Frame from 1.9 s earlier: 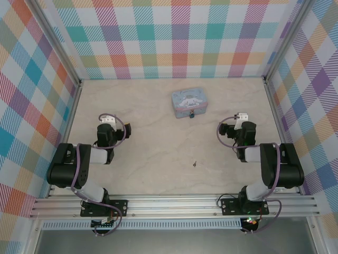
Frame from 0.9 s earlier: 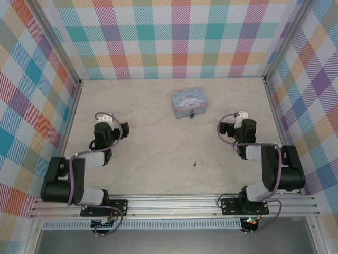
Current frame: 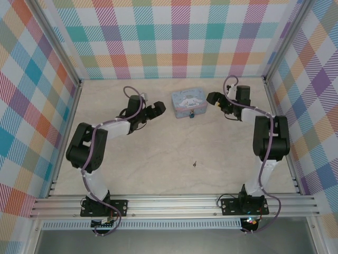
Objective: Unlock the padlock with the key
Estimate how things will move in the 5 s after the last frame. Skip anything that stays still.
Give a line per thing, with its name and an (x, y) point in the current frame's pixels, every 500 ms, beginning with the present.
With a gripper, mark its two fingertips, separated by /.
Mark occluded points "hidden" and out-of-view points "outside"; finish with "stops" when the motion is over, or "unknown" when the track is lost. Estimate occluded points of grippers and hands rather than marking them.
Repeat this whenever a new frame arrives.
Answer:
light blue tin box: (189, 103) (189, 103) (187, 106) (179, 120) (174, 134) stops
small blue padlock: (192, 115) (191, 115) (187, 118) (176, 133) (167, 147) stops
robot's left gripper: (152, 113)/(164, 107) (169, 108)/(180, 101) (173, 106)/(183, 100) (162, 120)/(173, 114) (153, 125)/(167, 119) (139, 122)/(155, 118) (136, 125)/(152, 121) (133, 126)/(149, 121) (133, 126)/(148, 121) (132, 124)/(148, 119) (143, 125)/(152, 116)
robot's right gripper: (207, 98)/(217, 104) (198, 93)/(207, 99) (194, 98)/(203, 104) (183, 121)/(193, 125) (183, 137)/(195, 139) (194, 152)/(204, 154) (190, 162)/(199, 163) (192, 164)/(198, 165) (196, 165)/(197, 165) (195, 164)/(195, 164) (190, 148)/(190, 148)

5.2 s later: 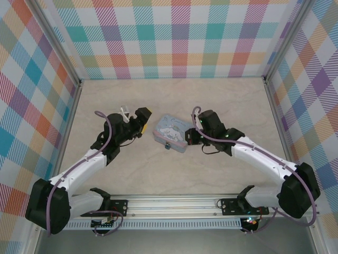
small metal key: hidden hidden hidden hidden hidden hidden hidden (158, 119) (164, 112) (165, 110) (167, 109)
robot's left gripper: (147, 123)/(152, 112) (157, 126)/(153, 113) (159, 126)/(155, 115) (159, 124)/(155, 116) (158, 122)/(156, 117) (157, 121)/(156, 118) (156, 119)/(156, 119) (154, 110)/(154, 110) (163, 105)/(163, 105) (167, 102)/(167, 102) (167, 101)/(167, 101)
robot's right gripper: (186, 136)/(186, 136) (169, 115)/(169, 115) (158, 119)/(158, 119) (157, 118)/(157, 118) (158, 119)/(158, 119) (159, 118)/(159, 118) (158, 119)/(159, 119) (172, 117)/(177, 116) (172, 117)/(174, 114) (169, 116)/(170, 113) (167, 114)/(168, 112)

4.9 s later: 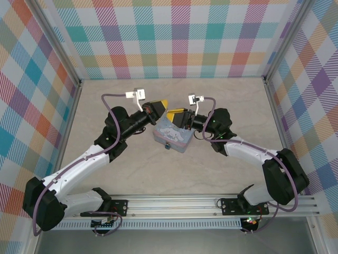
robot's left gripper: (167, 101)/(167, 101) (167, 102)/(167, 102) (166, 101)/(166, 101) (166, 102)/(166, 102) (156, 105)/(163, 108) (170, 119)/(174, 124) (172, 121)/(172, 121) (172, 119)/(172, 119) (172, 118)/(172, 118) (172, 117)/(172, 118) (170, 115)/(172, 118)
robot's right gripper: (167, 115)/(168, 113) (167, 111)/(167, 110) (166, 111)/(166, 110) (166, 111)/(166, 111) (171, 123)/(171, 123) (172, 127)/(172, 127) (171, 127)/(171, 127) stops

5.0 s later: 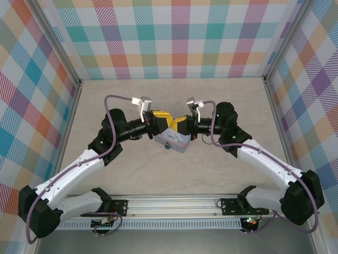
small metal key: hidden (174, 128) (176, 133) stops
robot's left gripper: (170, 115)/(172, 118) (154, 125)/(163, 128) (154, 141)/(163, 141) (158, 143)/(167, 144) (163, 144)/(170, 146) (166, 144)/(173, 147) (168, 146)/(174, 148) (169, 147)/(174, 147) (170, 147)/(175, 146) stops
robot's right gripper: (171, 124)/(171, 124) (176, 130)/(176, 130) (179, 136)/(179, 136) stops

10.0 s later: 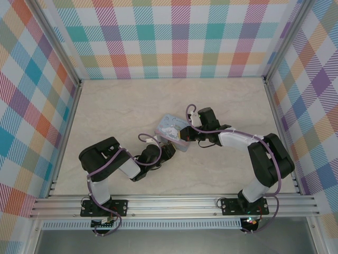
light blue tin box: (174, 132) (175, 133) (180, 135) (184, 137) (185, 135) (185, 134) (186, 133) (186, 131) (185, 130) (184, 129) (182, 129)
small blue padlock: hidden hidden hidden (184, 143) (184, 143) (183, 141) (183, 140) (183, 138) (182, 137) stops
small metal key: (176, 133) (179, 132) (184, 143) (188, 154) (188, 152) (189, 150) (190, 149) (190, 148) (191, 145) (191, 141) (192, 139)
robot's left gripper: (173, 148)/(175, 147) (173, 148)/(174, 148) (180, 146)/(181, 145) (184, 147)/(185, 147) (184, 148)/(185, 148) (184, 143)/(185, 143) (184, 143)/(184, 142) (184, 141)/(184, 141) (184, 141)/(185, 141) (184, 140)/(185, 140) (184, 139)/(184, 138)
robot's right gripper: (179, 136)/(179, 136) (180, 133)/(180, 133) (190, 152)/(190, 152) (189, 158)/(189, 158) (189, 156)/(189, 156) (187, 152)/(188, 152) (188, 151)/(188, 151) (192, 149)/(192, 149) (192, 153)/(192, 153) (193, 147)/(193, 147) (194, 142)/(194, 142)

